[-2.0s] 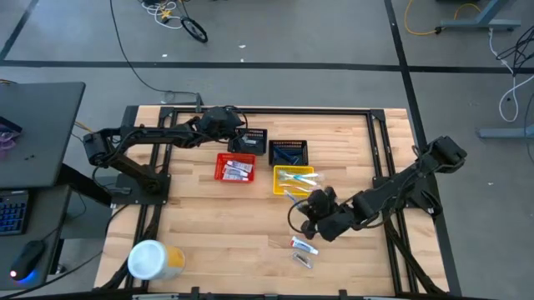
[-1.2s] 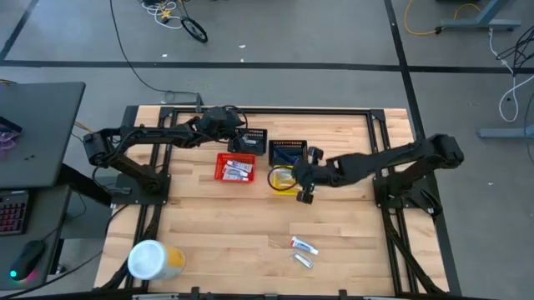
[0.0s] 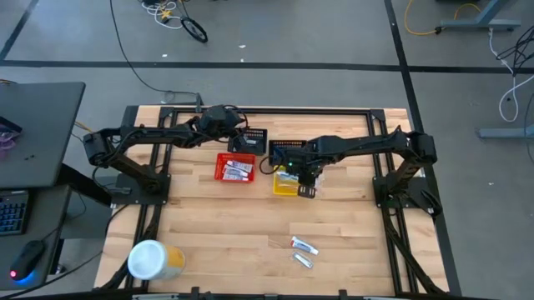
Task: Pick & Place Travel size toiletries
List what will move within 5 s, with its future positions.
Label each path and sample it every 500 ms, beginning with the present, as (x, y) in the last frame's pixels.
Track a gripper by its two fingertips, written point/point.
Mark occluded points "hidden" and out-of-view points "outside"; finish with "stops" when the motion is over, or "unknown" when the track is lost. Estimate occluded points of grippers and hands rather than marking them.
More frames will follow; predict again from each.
small white toothpaste tube: (305, 246) (305, 246) (305, 246) (305, 246) (305, 246) (302, 247) (293, 237) (281, 207) (282, 182) (280, 171) (277, 163)
robot's left gripper: (245, 120)/(249, 127) (245, 120)/(249, 127) (245, 121)/(249, 127) (245, 121)/(249, 127) (245, 121)/(249, 127) (245, 121)/(249, 127) (245, 120)/(249, 126) (246, 120)/(250, 126) (255, 137)/(257, 142) (264, 159)/(264, 165) (265, 154)/(267, 159)
robot's right gripper: (303, 182)/(304, 177) (293, 198)/(293, 193) (300, 235)/(302, 228) (310, 253)/(312, 243) (314, 253)/(315, 244) (313, 252)/(314, 245) (306, 246)/(306, 243) (289, 213)/(289, 210) (288, 188)/(289, 185) (295, 168)/(297, 165) (286, 164)/(288, 160)

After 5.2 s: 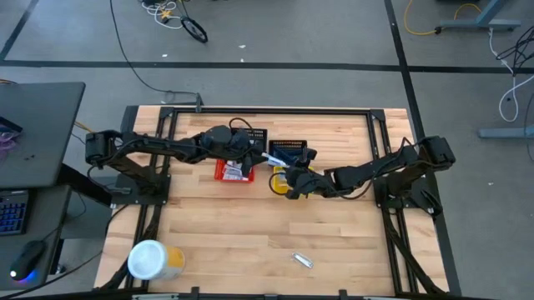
small white toothpaste tube: (276, 160) (271, 158) (249, 153) (237, 154) (239, 162) (240, 167) stops
silver nail clipper: (303, 260) (303, 260) (303, 260) (303, 260) (303, 260) (302, 257) (295, 242) (289, 228) (281, 214) (268, 205) (261, 196)
robot's left gripper: (266, 153)/(268, 158) (266, 155)/(266, 156) (245, 151)/(245, 151) (232, 159)/(233, 159) (229, 158)/(232, 162) (235, 135)/(239, 140) (239, 130)/(243, 134) (246, 144)/(248, 149) (251, 177)/(248, 186) (255, 189)/(250, 201) (259, 188)/(255, 199)
robot's right gripper: (284, 166)/(285, 163) (281, 165)/(283, 160) (282, 177)/(285, 169) (279, 194)/(281, 186) (280, 224)/(280, 215) (299, 262)/(299, 252) (308, 264)/(310, 255) (308, 255)/(309, 252) (284, 214)/(284, 212) (271, 205)/(272, 202) (267, 199)/(268, 196)

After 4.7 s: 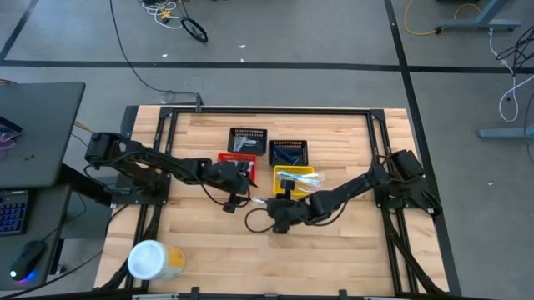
silver nail clipper: (262, 201) (260, 193) (259, 193) (258, 193) (253, 180) hidden hidden (248, 145) stops
robot's left gripper: (258, 188)/(254, 200) (258, 190)/(254, 200) (259, 190)/(255, 199) (258, 192)/(257, 195) (256, 181)/(256, 184) (248, 145)/(249, 148) (247, 140)/(248, 143) (242, 130)/(245, 137) (210, 117)/(214, 126) (192, 138)/(194, 148) (204, 144)/(207, 153)
robot's right gripper: (268, 201)/(269, 198) (267, 195)/(267, 192) (265, 196)/(266, 193) (265, 196)/(266, 193) (269, 199)/(272, 191) (264, 199)/(267, 191) (260, 198)/(263, 190) (260, 198)/(262, 191) (292, 172)/(294, 162) (321, 177)/(321, 168) (339, 186)/(337, 177)

